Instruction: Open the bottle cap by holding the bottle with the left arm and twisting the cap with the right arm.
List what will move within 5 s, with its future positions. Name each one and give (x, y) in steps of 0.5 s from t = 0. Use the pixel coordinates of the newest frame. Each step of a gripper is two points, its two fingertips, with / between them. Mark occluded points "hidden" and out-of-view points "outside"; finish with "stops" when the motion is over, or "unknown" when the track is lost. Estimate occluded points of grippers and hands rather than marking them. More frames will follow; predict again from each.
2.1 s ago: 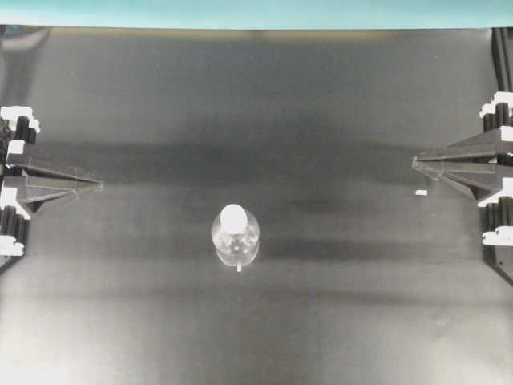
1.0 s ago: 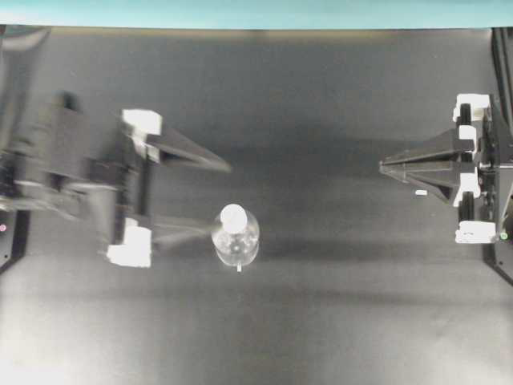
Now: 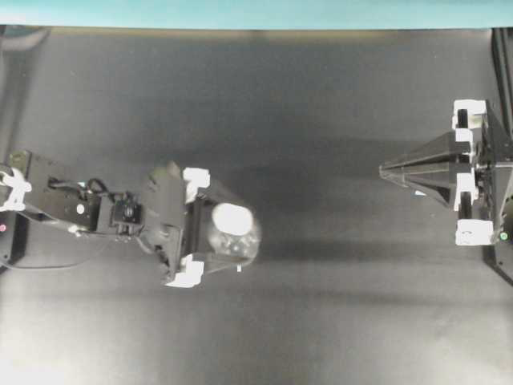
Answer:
robot's left gripper: (255, 211)/(252, 264) (251, 217)/(247, 263) (256, 216)/(253, 260) (261, 215)/(257, 260) (261, 216)/(258, 260) (261, 216)/(258, 260) (260, 214)/(258, 258) (261, 218)/(257, 263) stops
robot's right gripper: (389, 176)/(389, 169) (388, 187)/(388, 180) (363, 203)/(363, 188) (280, 229)/(297, 174) (229, 219)/(258, 170) (224, 264)/(248, 213) (224, 256)/(249, 204) (222, 253)/(247, 201) (223, 247)/(242, 205) (227, 237)/(238, 209) (238, 240)/(233, 210)

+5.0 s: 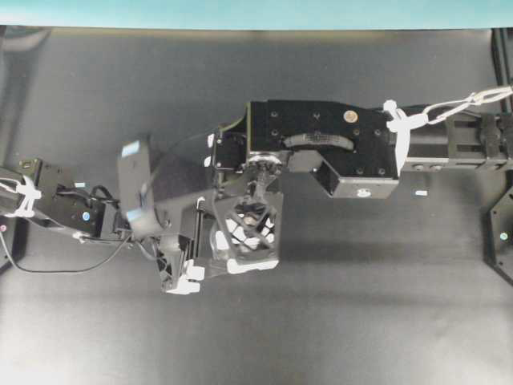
robot's right gripper: (238, 240)/(233, 210) (244, 237)/(228, 211) (245, 234)/(231, 207) (239, 248)/(235, 189) (220, 238)/(254, 188) (222, 245)/(254, 199) (233, 236)/(247, 210) (242, 238)/(237, 209) (246, 234)/(234, 207) (248, 234)/(235, 207) (253, 246)/(234, 191)

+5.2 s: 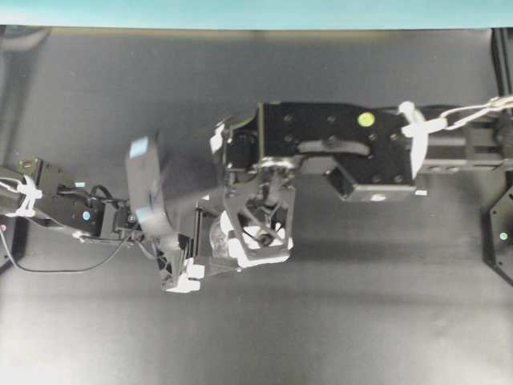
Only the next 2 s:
robot's right gripper: (252, 241)/(242, 183) (226, 230)/(258, 179) (217, 245)/(250, 198) (229, 237)/(243, 211) (241, 239)/(243, 209)

